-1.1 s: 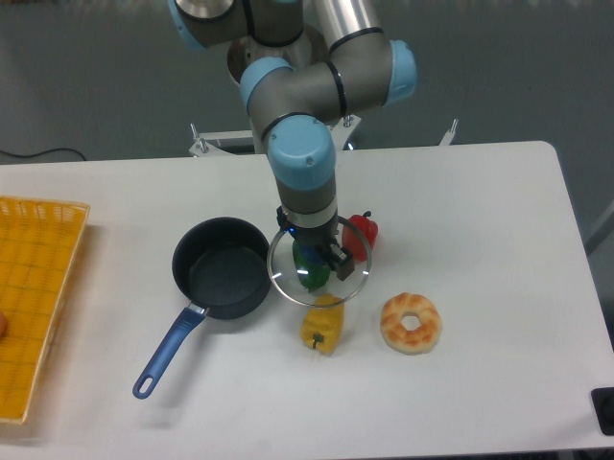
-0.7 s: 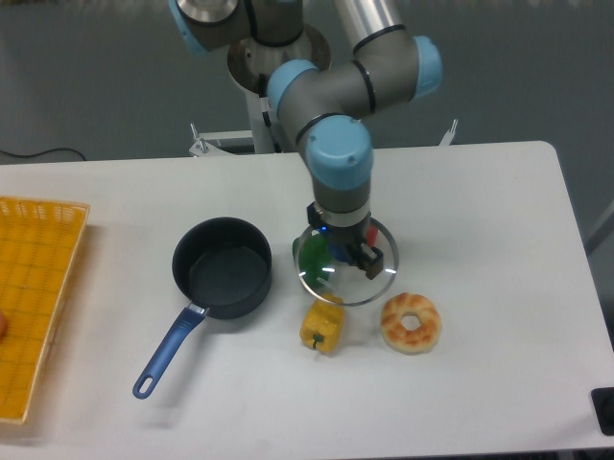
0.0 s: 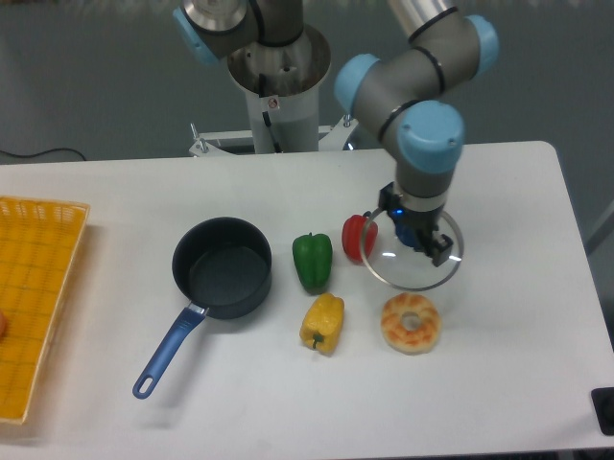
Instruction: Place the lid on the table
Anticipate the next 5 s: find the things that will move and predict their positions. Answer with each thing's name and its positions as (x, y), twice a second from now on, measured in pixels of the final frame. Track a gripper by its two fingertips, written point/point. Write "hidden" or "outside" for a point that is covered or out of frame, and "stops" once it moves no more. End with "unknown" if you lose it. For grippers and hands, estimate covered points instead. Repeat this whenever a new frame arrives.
glass lid with blue knob: (412, 248) (433, 254) (454, 259) (476, 264) (475, 271) stops
gripper: (416, 252)/(400, 235) (460, 249)/(445, 232) (477, 260)/(463, 242) (482, 269)/(468, 252) (481, 275)/(467, 258) (480, 275)/(466, 258) (480, 277)/(467, 260) stops

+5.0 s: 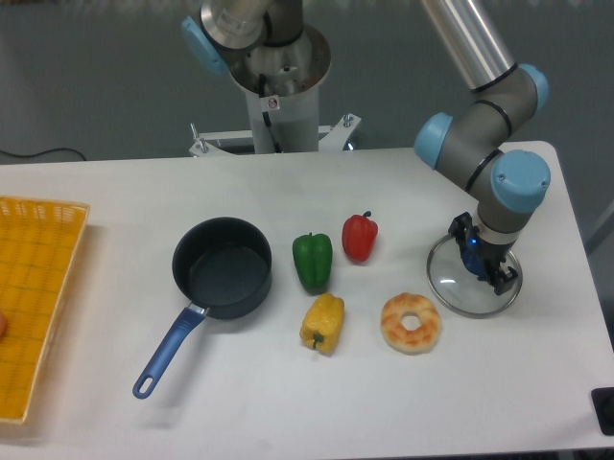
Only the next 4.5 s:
gripper: (482, 281)/(464, 259) (483, 281)/(465, 257) (485, 280)/(466, 256) (484, 280)/(466, 257) (482, 282)/(463, 258) (481, 282)/(462, 258) (483, 284)/(461, 256) (485, 284)/(461, 254) (490, 284)/(462, 250) (497, 282)/(466, 244)

